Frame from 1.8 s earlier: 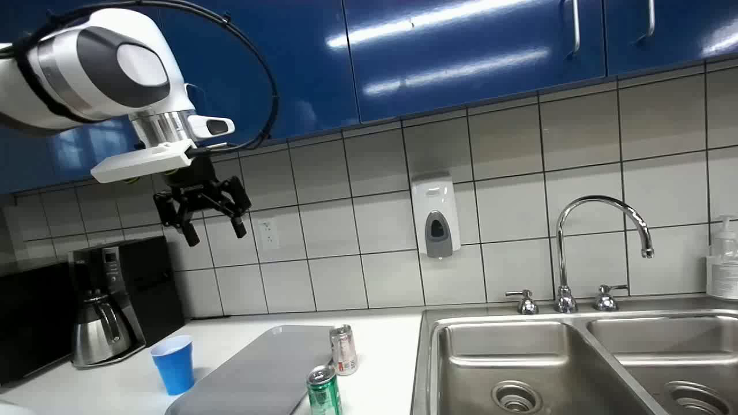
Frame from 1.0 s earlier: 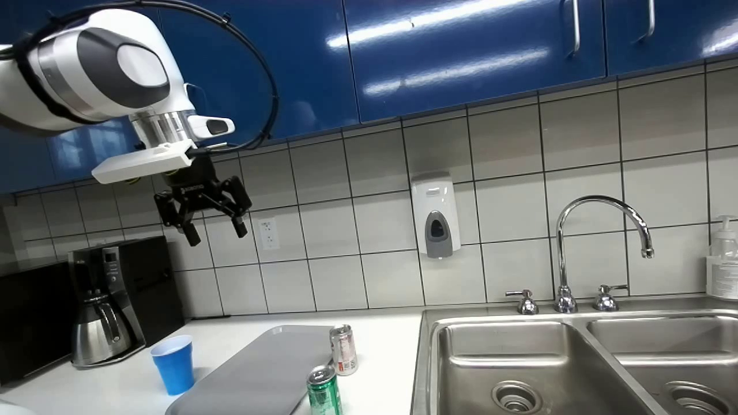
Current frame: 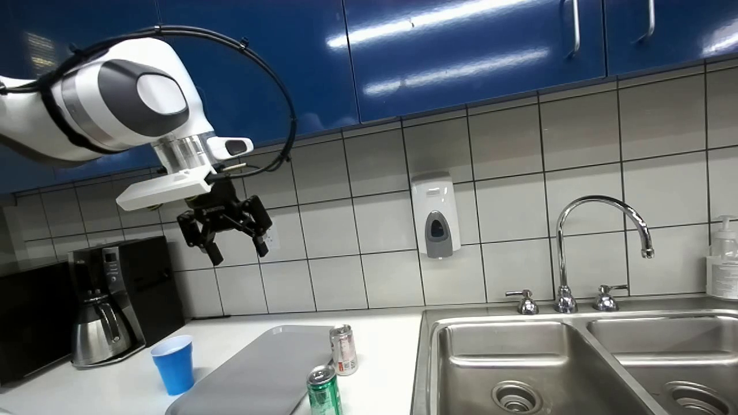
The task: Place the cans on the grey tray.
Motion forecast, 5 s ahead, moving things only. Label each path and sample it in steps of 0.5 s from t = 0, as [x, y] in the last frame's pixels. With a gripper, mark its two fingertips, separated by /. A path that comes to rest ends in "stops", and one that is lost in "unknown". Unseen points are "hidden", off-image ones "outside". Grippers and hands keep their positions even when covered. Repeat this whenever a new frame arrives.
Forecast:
gripper: [264, 253]/[221, 263] [282, 268]/[240, 275] [298, 292]/[256, 296] [307, 313]/[265, 315] [316, 326]/[273, 328] [323, 333]/[280, 337] [327, 343]/[285, 348] [336, 355]/[293, 361] [336, 372]/[294, 378] [341, 382]/[299, 387] [345, 386]/[303, 391]

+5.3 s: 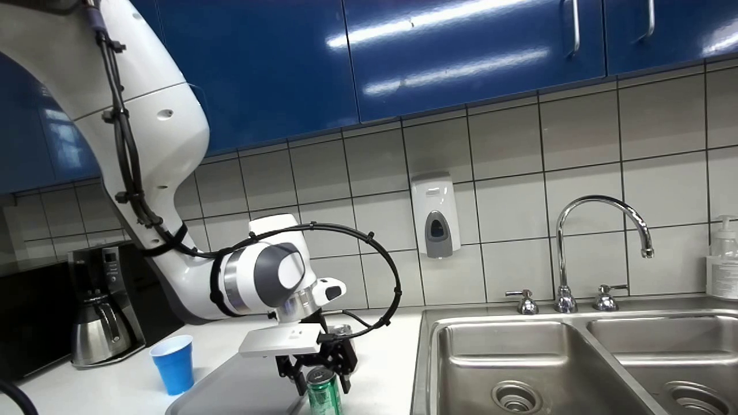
green soda can: [324, 394] [324, 394] [327, 391] [328, 377] [311, 361] [294, 345] [276, 334] [262, 331] [253, 336] [243, 341] [238, 346]
gripper: [346, 389]/[305, 394] [343, 396]/[312, 399] [344, 393]/[316, 396] [346, 374]/[320, 377] [331, 358]/[305, 363] [308, 340]/[284, 345] [289, 329]/[266, 334] [275, 327]/[251, 331] [262, 330]/[238, 336] [255, 337]/[231, 344] [252, 341]/[227, 348]

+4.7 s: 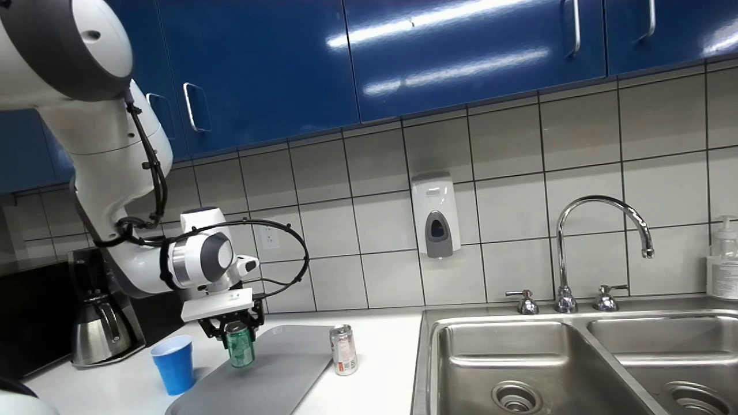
green soda can: [239, 344] [237, 347] [235, 351] [236, 356] [240, 361] stops
gripper: [253, 339]/[229, 346] [250, 343]/[226, 351] [249, 346]/[224, 354] [249, 349]/[222, 358] [253, 344]/[216, 357] [253, 328]/[217, 341] [259, 309]/[224, 321] [282, 307]/[247, 317] [309, 310]/[274, 318] [335, 312]/[300, 321] [350, 315]/[315, 325]

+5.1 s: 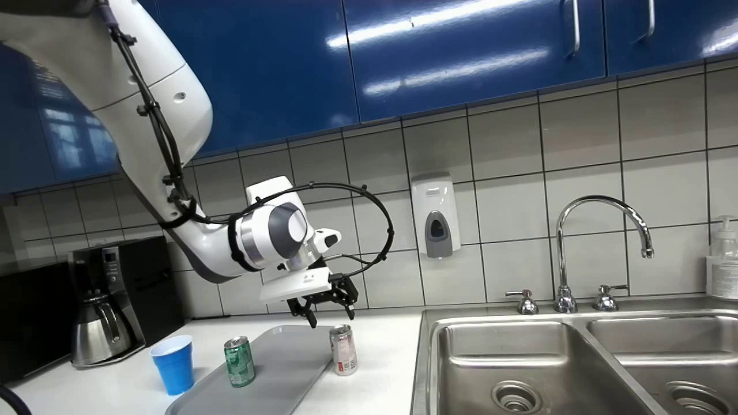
silver soda can: [344, 349] [344, 349] [344, 349] [344, 349] [344, 349] [344, 349] [344, 349] [345, 350] [346, 348] [340, 336] [326, 326]
gripper: [351, 316]/[316, 326] [352, 324]/[317, 333] [355, 329]/[321, 338] [356, 334]/[323, 343] [357, 336]/[324, 345] [357, 341]/[324, 347] [358, 343]/[325, 348] [357, 347]/[335, 349] [358, 345]/[336, 348] [353, 332]/[332, 335] [337, 321]/[316, 324]

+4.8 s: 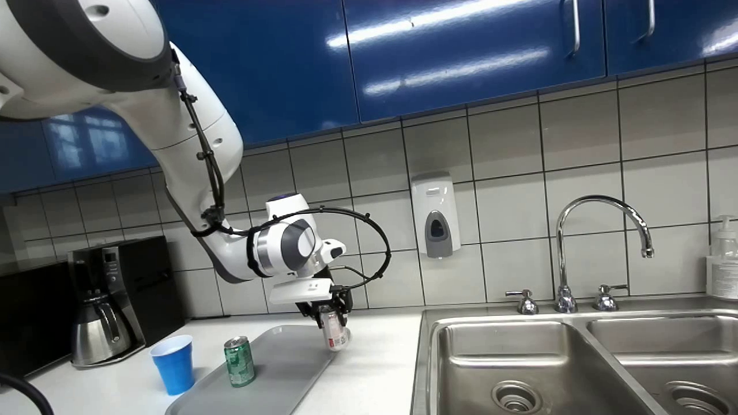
silver soda can: [333, 327] [315, 324] [306, 329] [298, 335] [299, 341] stops
gripper: [345, 324]/[324, 327] [326, 321]/[305, 324] [313, 322]/[292, 326] [310, 331]/[289, 334] [310, 337]/[289, 340] [311, 339]/[288, 343] [315, 331]/[283, 336] [315, 313]/[283, 319] [309, 303]/[276, 310] [288, 302]/[252, 310] [270, 294]/[232, 303]

